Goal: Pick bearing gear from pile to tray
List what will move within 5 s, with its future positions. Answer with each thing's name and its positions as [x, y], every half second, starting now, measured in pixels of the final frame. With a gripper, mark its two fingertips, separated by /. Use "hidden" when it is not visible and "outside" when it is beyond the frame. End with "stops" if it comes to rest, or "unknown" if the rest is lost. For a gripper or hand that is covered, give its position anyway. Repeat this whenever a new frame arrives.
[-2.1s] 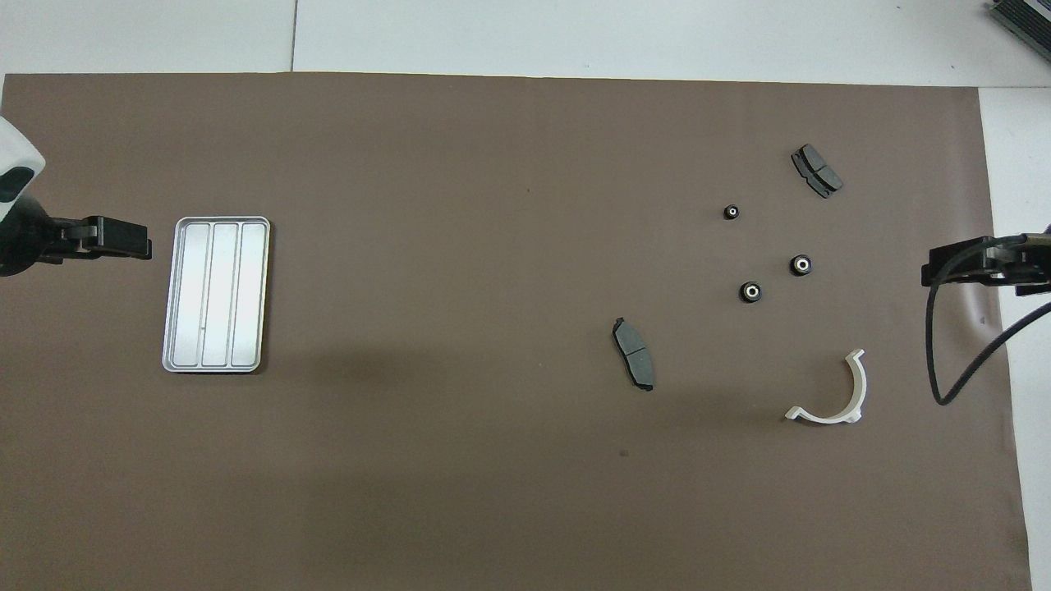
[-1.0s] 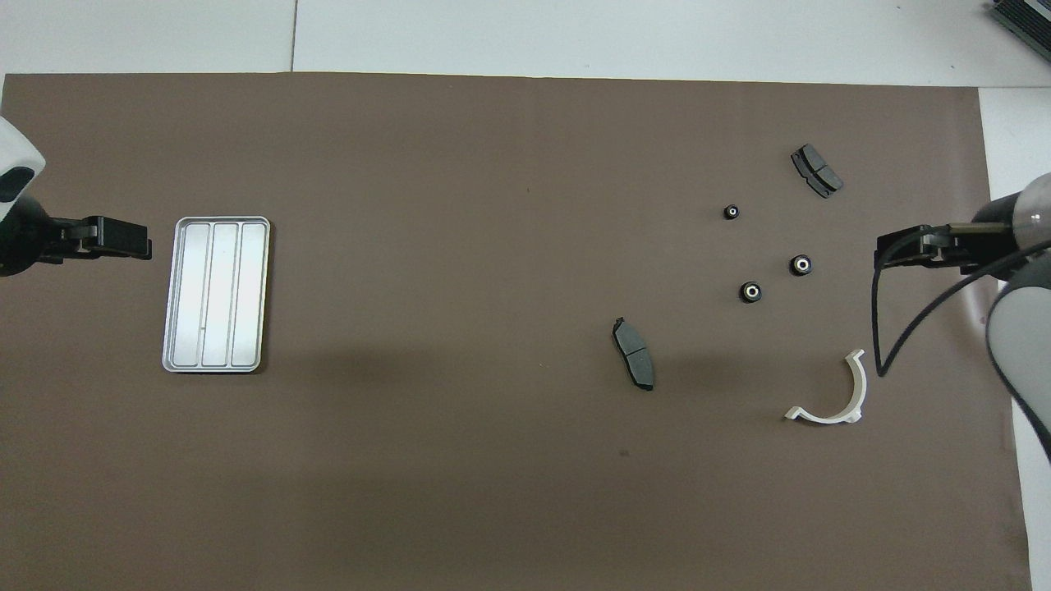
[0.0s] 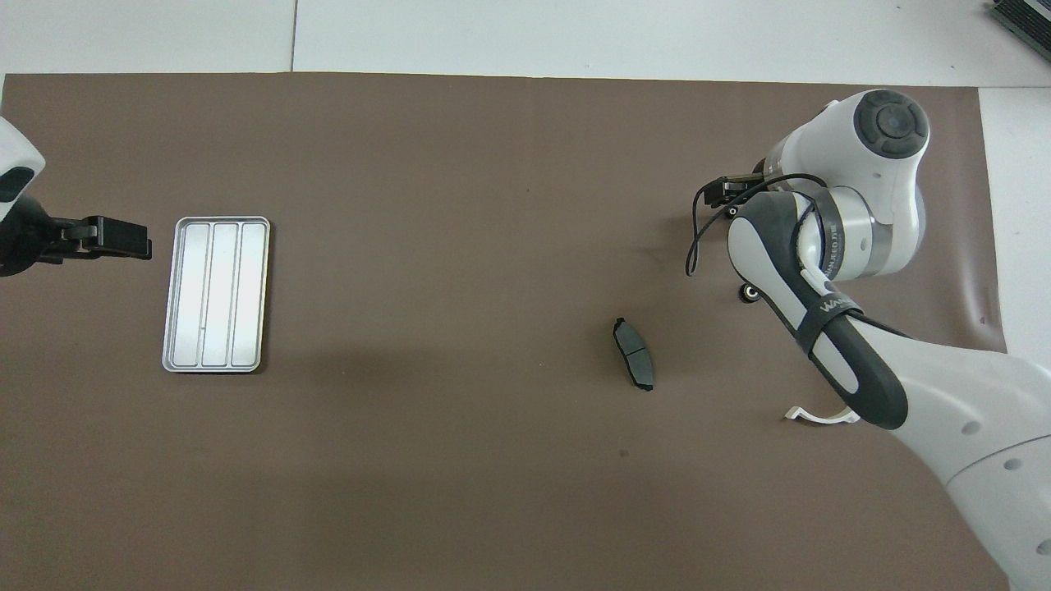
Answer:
robot's left gripper: [140, 247]/[55, 252] [140, 247]/[55, 252] [140, 247]/[55, 252] [140, 247]/[55, 252] [140, 247]/[55, 252] [140, 247]/[55, 252] [141, 247]/[56, 251] [153, 247]/[68, 251] [133, 248]/[48, 254] [135, 253]/[51, 260] [173, 246]/[91, 258]
robot's right gripper: [771, 198]/[715, 200] [762, 209]/[712, 210] [748, 215]/[720, 216] [748, 213]/[720, 214] [742, 212]/[728, 213] [740, 208]/[726, 208] [657, 229]/[641, 226] [536, 289]/[521, 285] [500, 311]/[486, 307] [499, 320]/[481, 314] [530, 306]/[475, 286]

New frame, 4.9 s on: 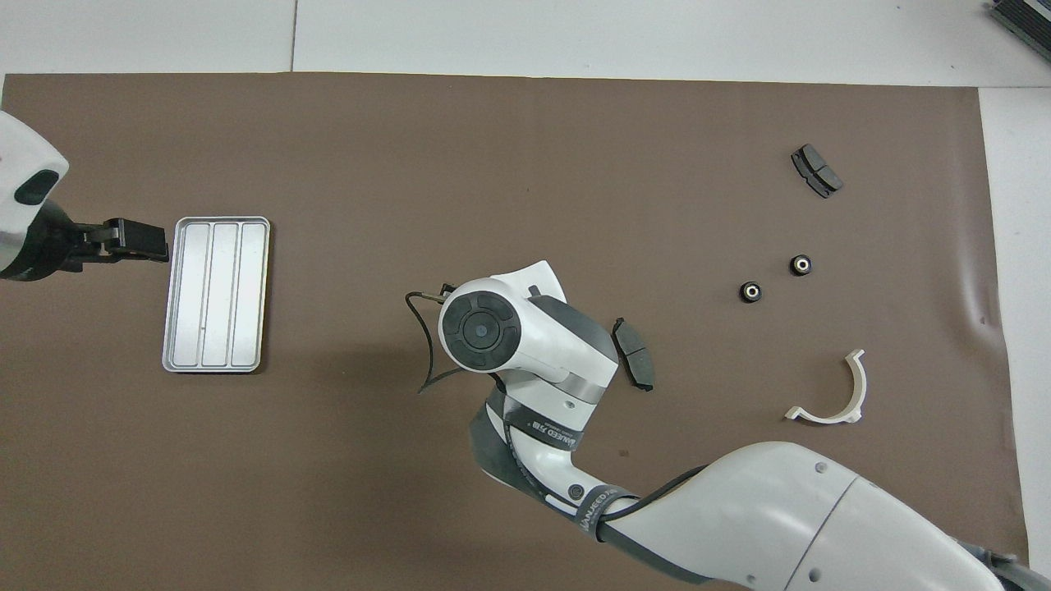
small black bearing gear: hidden [488, 317] [488, 317] [488, 317] hidden hidden hidden hidden [322, 230] [240, 256] [241, 264]
robot's left gripper: [157, 250]/[74, 260] [307, 240]/[234, 253] [438, 266]/[374, 277] [509, 281]/[452, 290] [519, 301]/[463, 307] [508, 310]/[475, 313] [498, 310]/[483, 311] [473, 283]/[458, 285] [318, 225]/[302, 227] [242, 251]/[227, 250] [250, 258]/[216, 254]
robot's right gripper: [523, 315]/[469, 296] [623, 252]/[560, 233] [772, 212]/[705, 209] [831, 238]/[773, 251] [825, 246]/[773, 263] [824, 258]/[779, 275] [812, 261]/[788, 271] [810, 262]/[791, 268] [799, 249]/[778, 251] [698, 246]/[675, 243] [588, 280]/[565, 274]

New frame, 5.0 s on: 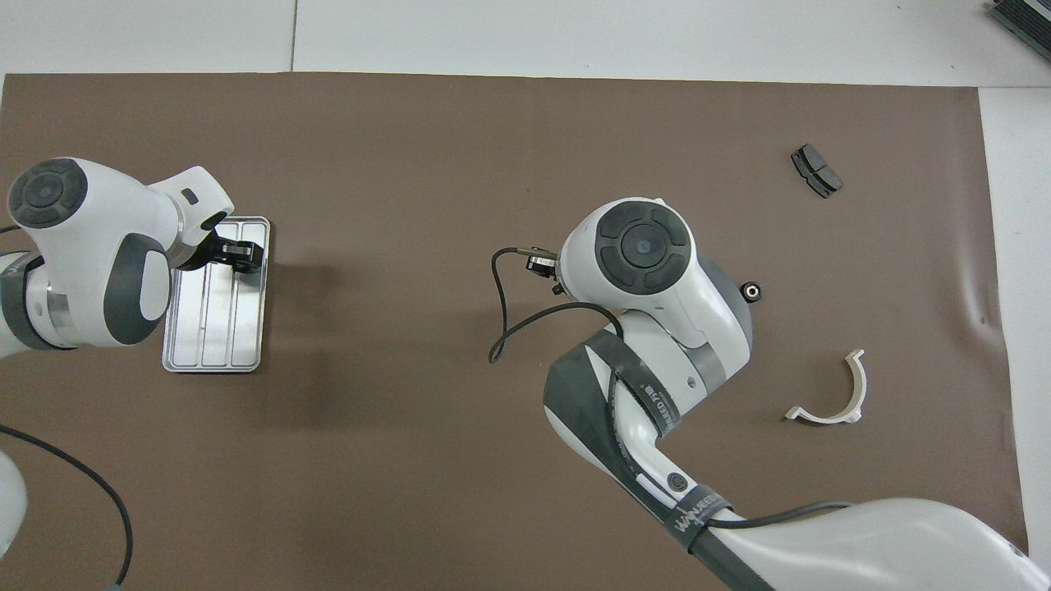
black bearing gear: hidden hidden hidden hidden [501, 300] [501, 300] [501, 300] [501, 300] hidden hidden [461, 261]
robot's left gripper: [250, 258]/[216, 254] [272, 237]/[213, 231] [314, 226]/[255, 229] [344, 220]/[284, 226] [417, 218]/[358, 225] [498, 247]/[440, 250] [518, 266]/[461, 266] [522, 293]/[470, 290] [522, 304]/[481, 301] [511, 303]/[491, 301] [493, 284]/[472, 284]
robot's right gripper: [588, 280]/[565, 274] [518, 301]/[499, 293] [511, 300]/[492, 292] [534, 302]/[484, 284] [639, 241]/[576, 227] [767, 227]/[702, 232] [780, 265]/[729, 286] [772, 280]/[727, 303] [769, 287]/[740, 302] [762, 290]/[744, 299] [765, 276]/[745, 282]

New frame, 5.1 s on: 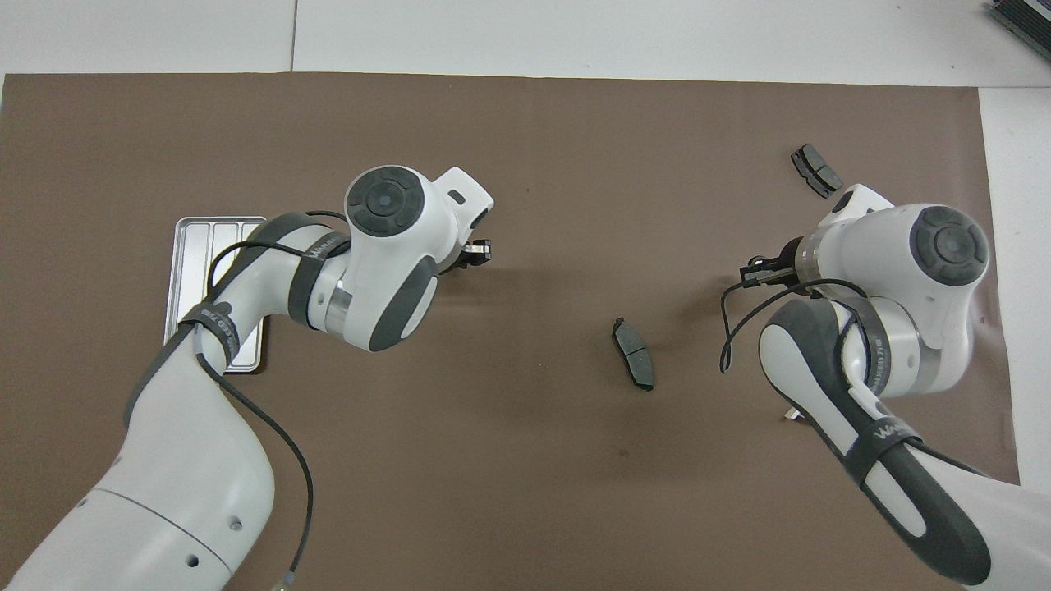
black bearing gear: [461, 261] [318, 239] [226, 273] [222, 305] [222, 309] [222, 309] hidden [222, 309] stops
robot's left gripper: [462, 260]/[441, 261] [311, 224]/[290, 225] [225, 278]/[204, 274] [231, 301]/[193, 293] [270, 265]/[209, 259] [362, 232]/[300, 236] [488, 252]/[428, 256] [522, 274]/[468, 274] [534, 301]/[488, 299] [524, 298]/[492, 297] [495, 280]/[474, 281]
robot's right gripper: [770, 269]/[749, 273] [707, 260]/[684, 258] [583, 284]/[561, 277] [529, 305]/[510, 298] [520, 308]/[500, 301] [549, 294]/[499, 275] [681, 221]/[617, 207] [804, 204]/[733, 193] [949, 236]/[869, 228] [1033, 286]/[943, 277] [1028, 298]/[939, 288]

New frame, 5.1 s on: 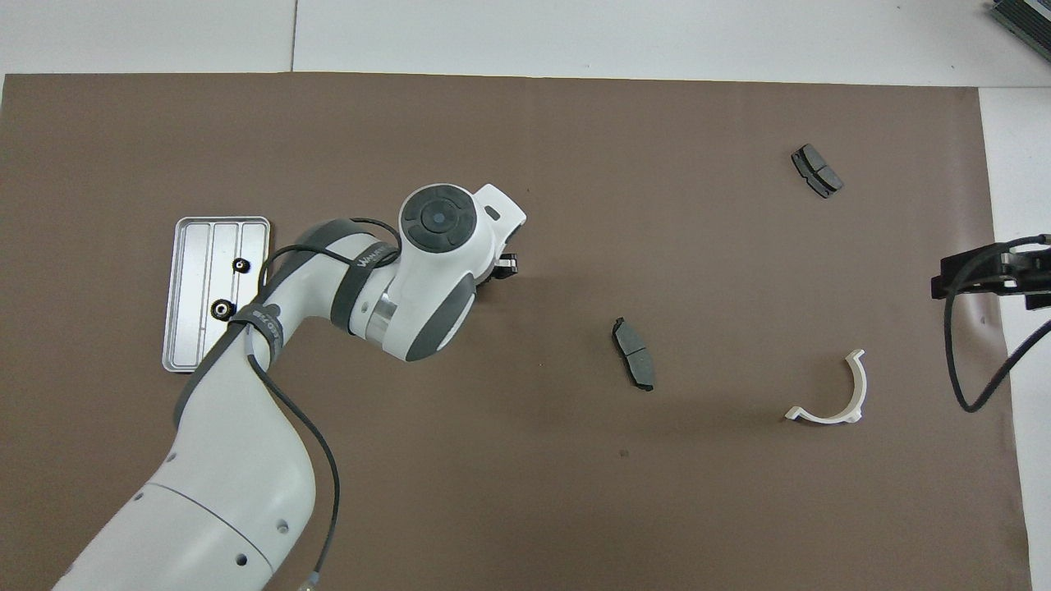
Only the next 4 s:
black bearing gear: hidden [304, 220] [209, 255] [220, 266] stops
robot's left gripper: [479, 269]/[458, 271] [309, 215]/[286, 216] [214, 251]/[192, 249] [229, 253]/[170, 245] [175, 242]/[104, 232] [98, 263]/[6, 250] [93, 269]/outside [95, 269]/[1, 255] [118, 275]/[28, 271]

